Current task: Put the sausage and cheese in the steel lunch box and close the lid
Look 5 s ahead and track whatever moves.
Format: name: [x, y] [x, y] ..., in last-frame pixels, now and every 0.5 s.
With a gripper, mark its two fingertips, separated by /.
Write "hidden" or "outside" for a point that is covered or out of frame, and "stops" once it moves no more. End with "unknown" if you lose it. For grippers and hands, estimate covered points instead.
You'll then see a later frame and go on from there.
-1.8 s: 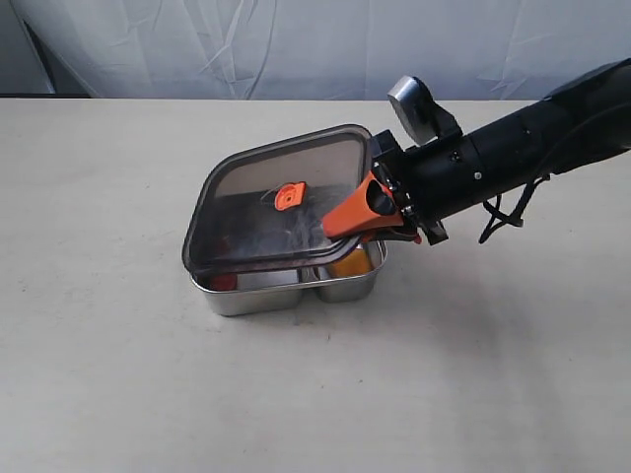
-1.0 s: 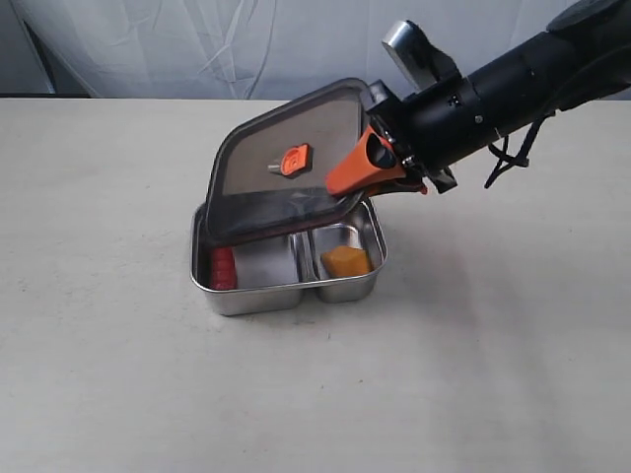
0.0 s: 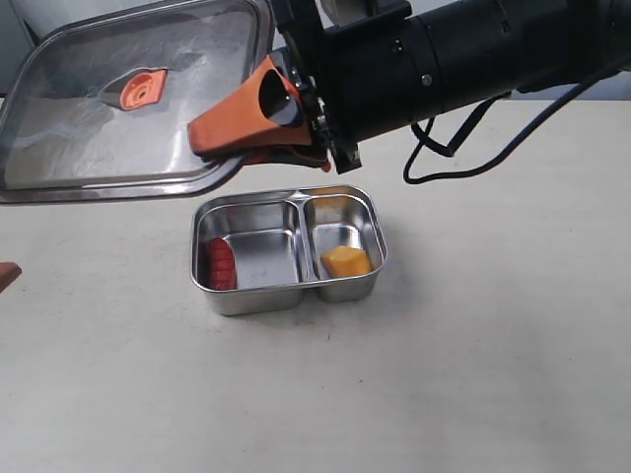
dark transparent lid with orange valve: [134, 106] [44, 141] [61, 173] [75, 196] [78, 187] [82, 177] [156, 166] [278, 131] [294, 164] [285, 206] [288, 214]
robot's left gripper: outside/[19, 268] outside/[1, 229] outside outside outside [15, 214]/[33, 261] [35, 232]/[55, 302] outside/[31, 295] outside/[25, 292] stops
robot's right gripper: [189, 141]/[199, 152] [89, 192]/[104, 202] [122, 223]/[138, 228] [128, 211]/[201, 229] [145, 139]/[175, 160] [160, 144]/[186, 159] [195, 124]/[208, 133] [351, 68]/[356, 81] [349, 146]/[353, 156] [338, 161]/[342, 171] [344, 181]/[350, 190]

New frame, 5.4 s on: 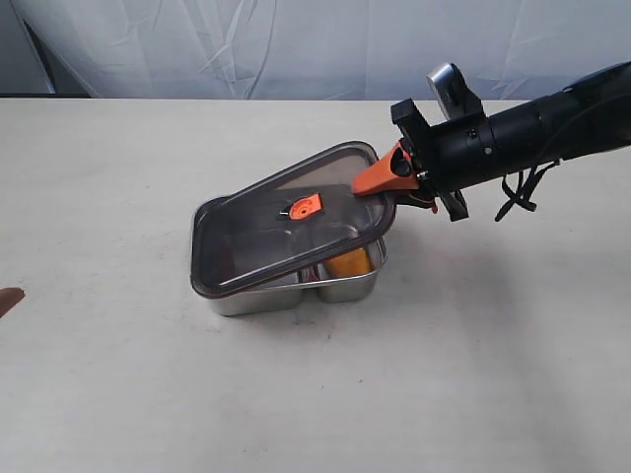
dark transparent lid with orange valve: [292, 221] [293, 223] [296, 231] [298, 238] [296, 236] [295, 237] [294, 239] [294, 240] [294, 240] [292, 241] [285, 245]
robot's right gripper: [352, 193]/[358, 201] [356, 198]/[362, 206] [362, 211]/[378, 222] [372, 227]/[393, 237] [377, 231]/[388, 236] [374, 232]/[385, 238] [375, 235]/[386, 241] [367, 237]/[397, 252] [373, 255]/[403, 268] [379, 259]/[405, 271] [389, 262]/[394, 265]

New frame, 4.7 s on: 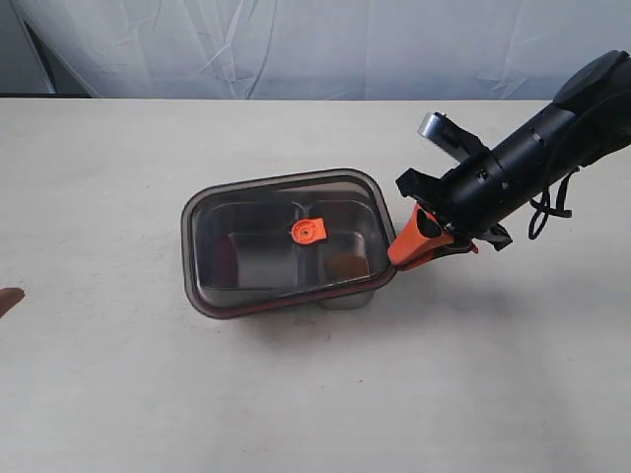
robot's left gripper: outside/[22, 293] outside/[22, 293] outside/[22, 293] outside/[22, 293] outside/[14, 279] outside outside outside outside outside outside
robot's right gripper: [389, 264]/[395, 267] [385, 258]/[391, 261] [380, 253]/[386, 257] [382, 259]/[404, 272] [392, 247]/[415, 256] [221, 286]/[222, 286] [200, 351]/[200, 351] [201, 334]/[202, 334] [204, 334]/[205, 333] [201, 345]/[201, 344] [185, 310]/[185, 310]

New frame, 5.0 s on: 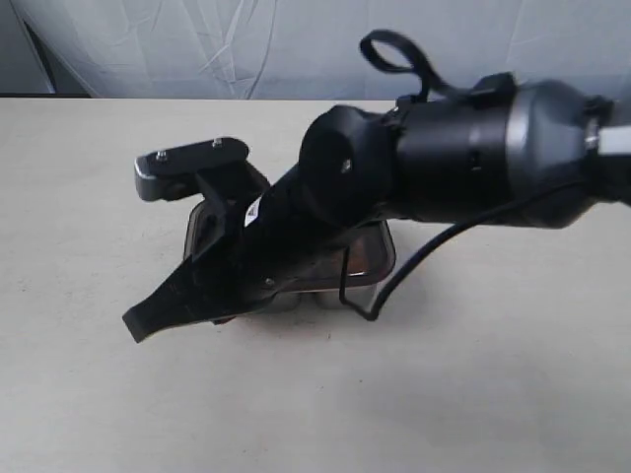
robot's left gripper: outside outside [182, 166]/[182, 167] [241, 271]/[242, 272] [246, 285]/[246, 285] [243, 287]/[243, 287] [243, 281]/[243, 281] [245, 263]/[246, 264] [247, 236]/[247, 236] [197, 187]/[197, 187] [191, 188]/[192, 188]
robot's right gripper: [185, 310]/[185, 310] [357, 192]/[357, 192] [367, 219]/[367, 219] [353, 259]/[353, 259] [352, 261]/[352, 261] [351, 269]/[351, 269] [349, 262]/[349, 262] [353, 256]/[353, 256] [348, 217]/[348, 217] stops

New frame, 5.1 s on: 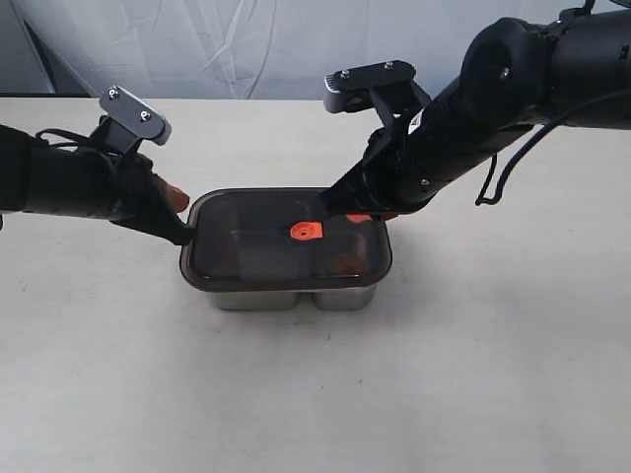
robot's left gripper: [190, 201]/[190, 201] [201, 212]/[202, 213] [201, 170]/[202, 170] [206, 165]/[206, 165] [207, 165]/[207, 166] [207, 165]/[208, 166] [211, 167]/[212, 168] [212, 176]/[212, 177] [212, 177]/[213, 178] [220, 184]/[220, 184] [240, 210]/[241, 210]
robot's right gripper: [351, 215]/[351, 215] [353, 218]/[353, 218] [371, 232]/[371, 232] [411, 269]/[411, 269] [391, 289]/[391, 289] [387, 292]/[387, 292] [385, 297]/[385, 297] [394, 299]/[394, 299] [386, 296]/[386, 296] [383, 311]/[383, 311] [365, 244]/[365, 244]

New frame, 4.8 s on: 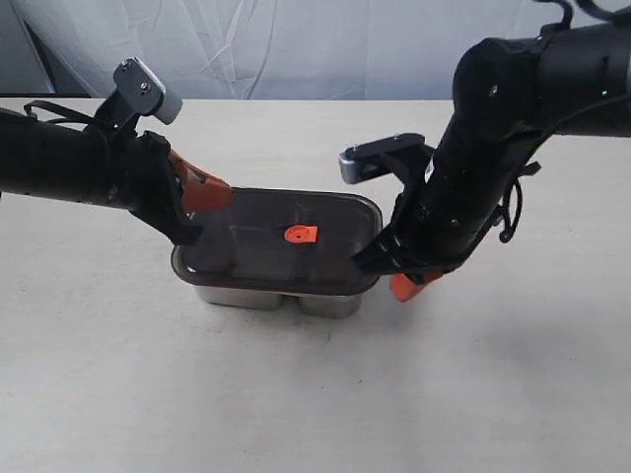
dark transparent lid with orange valve: [278, 241] [279, 241] [276, 240] [275, 237] [274, 236] [273, 236] [266, 235] stops
robot's left gripper: [234, 196]/[235, 196] [234, 246]/[234, 247] [231, 284]/[231, 284] [233, 283]/[233, 283] [208, 220]/[208, 220] [180, 187]/[181, 187] [150, 176]/[151, 176] [150, 176]/[150, 176] [125, 208]/[125, 209] [167, 241]/[167, 241] [178, 255]/[178, 255]
robot's right gripper: [397, 294]/[397, 294] [337, 267]/[337, 267] [330, 280]/[330, 280] [329, 271]/[329, 271] [325, 195]/[325, 195] [378, 187]/[378, 187] [377, 247]/[377, 247] [377, 248]/[377, 248] [386, 230]/[386, 230] [349, 246]/[349, 246] [339, 245]/[339, 245]

